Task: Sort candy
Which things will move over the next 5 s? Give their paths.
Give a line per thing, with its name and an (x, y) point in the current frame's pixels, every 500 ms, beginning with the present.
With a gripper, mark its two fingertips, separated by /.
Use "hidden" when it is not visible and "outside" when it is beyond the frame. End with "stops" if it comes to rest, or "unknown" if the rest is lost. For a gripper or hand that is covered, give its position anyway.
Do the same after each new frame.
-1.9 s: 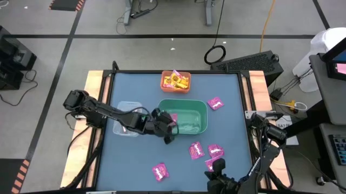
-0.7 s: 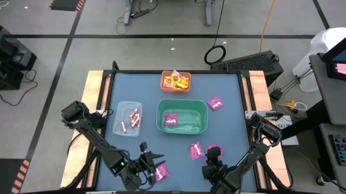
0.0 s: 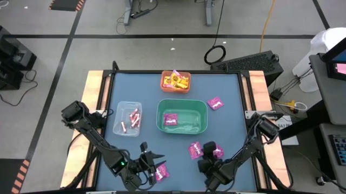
pink candy packet: (196, 150) (195, 148) (191, 152) (188, 155) (187, 155) (186, 156) (184, 156) (184, 156) (185, 153) (178, 140) (175, 135)
robot's left gripper: (165, 156)/(166, 161) (165, 155)/(166, 161) (172, 161)/(173, 168) (180, 162)/(181, 172) (182, 155)/(183, 163) (182, 157)/(182, 158) (182, 160)/(182, 160) (181, 160)/(181, 160) (180, 154)/(180, 154) (172, 141)/(172, 141) (168, 138)/(168, 138)
robot's right gripper: (202, 154)/(202, 149) (200, 152)/(200, 152) (196, 159)/(196, 159) (193, 159)/(193, 159) (192, 159)/(192, 159) (193, 161)/(193, 159) (190, 162)/(191, 155) (194, 162)/(194, 155) (201, 168)/(202, 161) (203, 162)/(205, 155) (202, 162)/(204, 154)

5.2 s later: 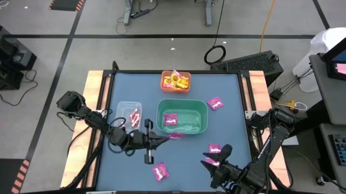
pink candy packet: (176, 136) (177, 141) (176, 149) (176, 149) (176, 136) (176, 133) (179, 122) (179, 114) (177, 115) (176, 118) (177, 123)
robot's left gripper: (169, 139)/(169, 139) (169, 141)/(169, 142) (170, 149)/(170, 149) (170, 149)/(170, 149) (170, 139)/(170, 139) (170, 138)/(170, 138) (175, 124)/(175, 125) (176, 115)/(176, 115) (174, 113)/(174, 113) (173, 116)/(173, 116) (172, 116)/(174, 119)

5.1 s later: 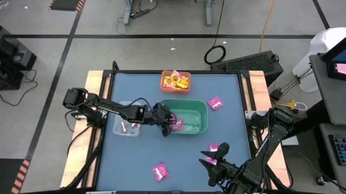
pink candy packet: (160, 171) (160, 171) (160, 171) (160, 171) (161, 170) (165, 165) (169, 163) stops
robot's left gripper: (173, 117)/(174, 121) (175, 140)/(175, 144) (165, 160)/(164, 165) (159, 170)/(159, 175) (154, 176)/(154, 181) (159, 167)/(159, 171) (164, 163)/(164, 167) (164, 162)/(164, 167) (164, 163)/(164, 168) (165, 168)/(165, 173) (164, 161)/(164, 165)
robot's right gripper: (200, 159)/(201, 152) (201, 161)/(202, 154) (201, 162)/(202, 155) (198, 176)/(198, 168) (184, 185)/(182, 178) (174, 181)/(171, 175) (177, 171)/(174, 165) (175, 168)/(173, 163) (177, 164)/(177, 164) stops

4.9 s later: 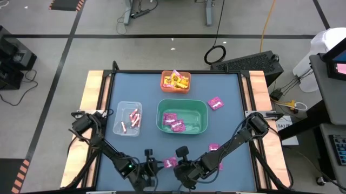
pink candy packet: (170, 162) (171, 162) (170, 166) (167, 164) (164, 167) (165, 173) (162, 147) (169, 154) (169, 155) (170, 164) (172, 154)
robot's left gripper: (163, 162)/(163, 167) (166, 156)/(167, 159) (168, 162)/(168, 162) (168, 159)/(168, 159) (167, 163)/(167, 163) (167, 171)/(167, 171) (163, 141)/(163, 141) (171, 149)/(171, 149) (171, 150)/(171, 150) (173, 160)/(173, 160) (174, 150)/(174, 150)
robot's right gripper: (176, 166)/(176, 166) (176, 166)/(176, 166) (178, 168)/(178, 166) (188, 164)/(188, 158) (192, 163)/(191, 159) stops

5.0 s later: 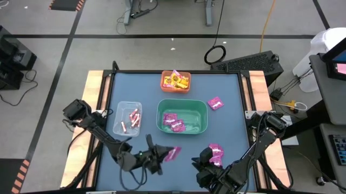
pink candy packet: (172, 154) (176, 124) (181, 120) (178, 120) (178, 121) (180, 124) (190, 124) stops
robot's left gripper: (174, 150)/(174, 150) (174, 115)/(174, 115) (180, 113)/(180, 113) (179, 116)/(179, 116) (177, 116)/(177, 117) (176, 116)/(178, 119) (172, 123)/(173, 127) (167, 142)/(168, 147) (167, 142)/(168, 146) (169, 144)/(169, 149) (169, 146)/(170, 151)
robot's right gripper: (193, 163)/(192, 159) (193, 162)/(193, 158) (197, 163)/(197, 158) (199, 168)/(199, 164) (199, 168)/(199, 163) (199, 168)/(199, 164) (212, 176)/(211, 171) (224, 177)/(225, 170) (223, 172)/(225, 162) (221, 173)/(224, 164) (220, 170)/(223, 163)

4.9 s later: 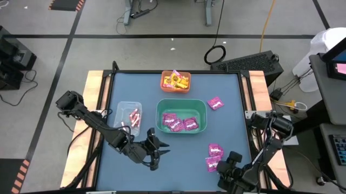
pink candy packet: (214, 163) (212, 165) (211, 164) (205, 157) (204, 154) (203, 153) (201, 152) (199, 151) (202, 142) (201, 141) (197, 151)
robot's left gripper: (169, 146)/(170, 151) (169, 147)/(170, 152) (169, 147)/(170, 152) (171, 145)/(172, 150) (177, 147)/(177, 152) (177, 147)/(177, 152) (177, 147)/(177, 152) (177, 147)/(177, 152) (176, 147)/(177, 152) (176, 149)/(177, 154) (176, 150)/(176, 155)
robot's right gripper: (221, 171)/(224, 163) (218, 169)/(219, 165) (218, 166)/(218, 166) (210, 161)/(210, 161) (207, 152)/(207, 152) (207, 151)/(207, 151) (205, 147)/(205, 147) (204, 150)/(204, 150) (204, 144)/(204, 144) (204, 144)/(204, 144) (203, 147)/(203, 147)

